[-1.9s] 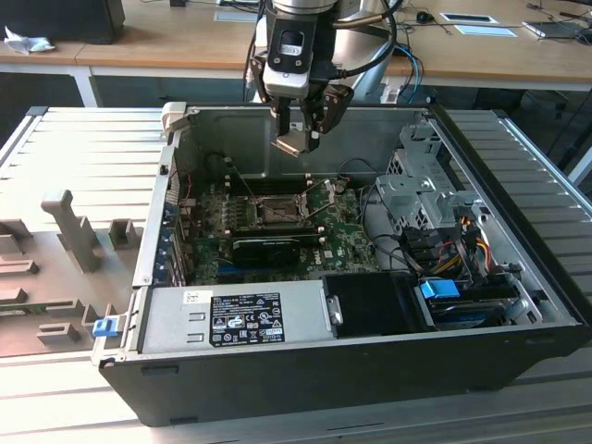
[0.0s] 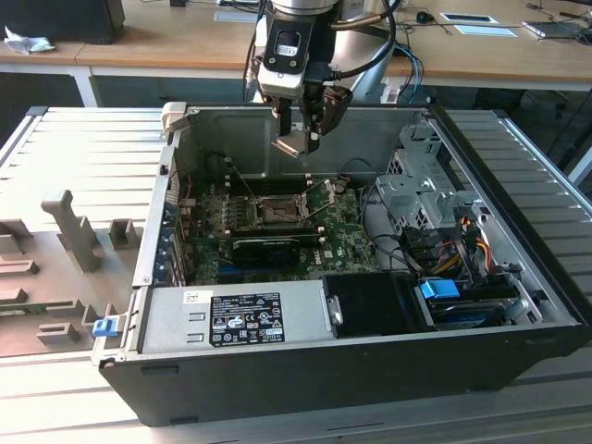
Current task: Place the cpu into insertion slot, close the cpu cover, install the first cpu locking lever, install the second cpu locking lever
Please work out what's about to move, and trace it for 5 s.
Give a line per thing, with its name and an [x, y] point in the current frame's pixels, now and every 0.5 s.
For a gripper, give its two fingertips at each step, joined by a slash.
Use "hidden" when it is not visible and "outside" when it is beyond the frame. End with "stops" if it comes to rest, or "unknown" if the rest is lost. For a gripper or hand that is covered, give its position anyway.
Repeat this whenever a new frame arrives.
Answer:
silver cpu chip: [292, 143] [292, 143] [292, 144] [292, 144] [293, 145] [293, 145] [293, 146] [293, 147] [293, 148] [293, 153] [293, 157]

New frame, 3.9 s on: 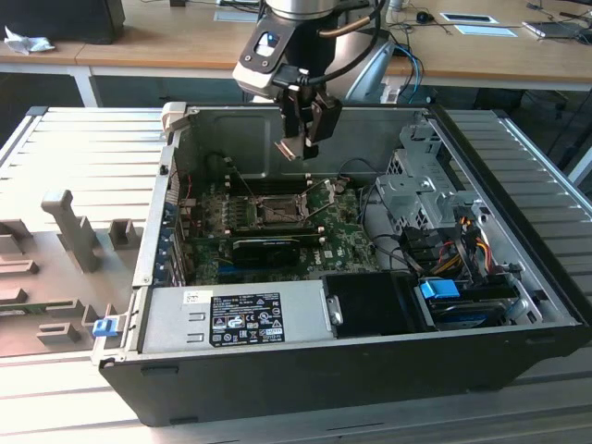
silver cpu chip: [293, 147] [293, 152] [293, 156] [293, 161] [293, 166] [293, 168] [293, 170] [293, 172] [292, 174] [292, 177] [290, 181]
gripper: [308, 158]/[293, 140] [308, 159]/[294, 141] [307, 161]/[295, 142] [306, 165]/[297, 146] [305, 176]/[297, 157] [304, 180]/[296, 161] [304, 181]/[296, 162] [304, 183]/[296, 164] [304, 184]/[296, 165] [303, 188]/[295, 169] [300, 192]/[293, 173]

